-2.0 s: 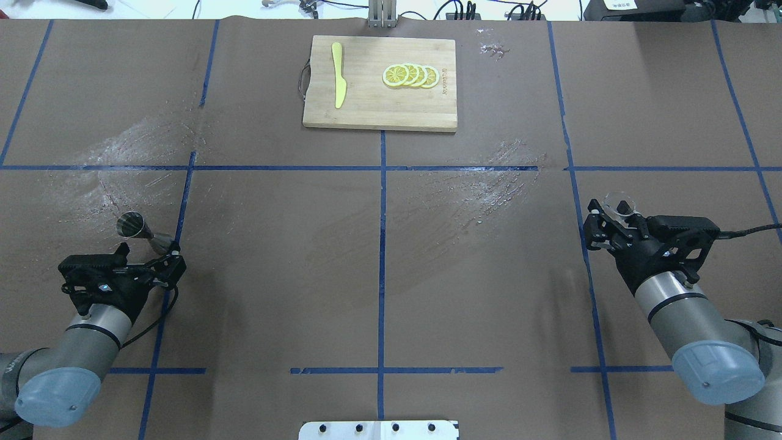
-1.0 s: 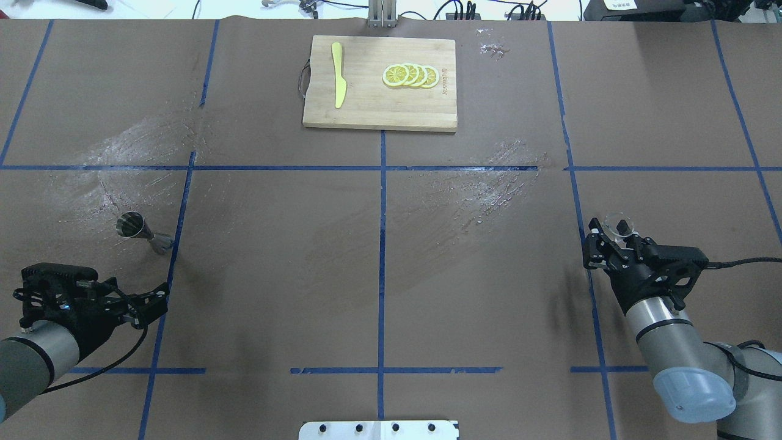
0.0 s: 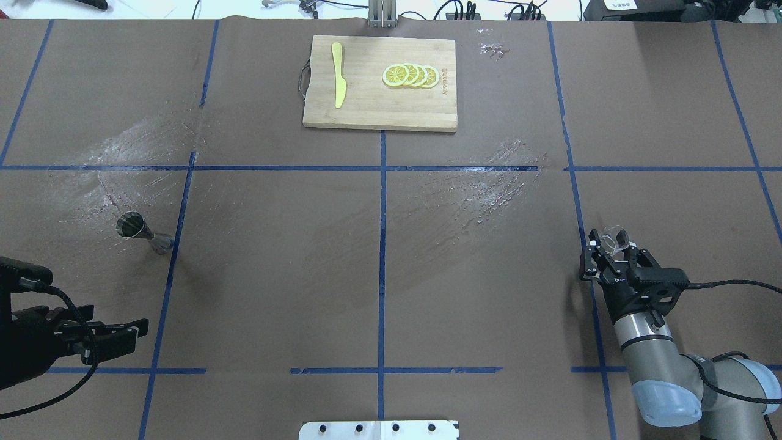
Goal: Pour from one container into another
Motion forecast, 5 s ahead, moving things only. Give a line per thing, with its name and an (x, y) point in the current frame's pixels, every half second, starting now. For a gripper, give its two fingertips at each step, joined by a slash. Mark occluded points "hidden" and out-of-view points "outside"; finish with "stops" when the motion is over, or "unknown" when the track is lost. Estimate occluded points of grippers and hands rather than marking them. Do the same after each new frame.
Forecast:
robot's left gripper: (95, 311)/(146, 325) (96, 307)/(146, 320) (97, 305)/(148, 318) (100, 304)/(150, 318) (104, 304)/(154, 317) (102, 299)/(151, 314) (88, 278)/(137, 295) (59, 227)/(111, 249) (22, 160)/(81, 190) outside/(20, 151) outside
robot's right gripper: (593, 231)/(617, 231) (587, 234)/(611, 235) (583, 234)/(615, 235) (578, 237)/(623, 238) (585, 237)/(631, 238) (594, 252)/(642, 251) (612, 279)/(660, 277) (632, 311)/(682, 308) (660, 299)/(716, 299) (722, 271)/(780, 265) outside

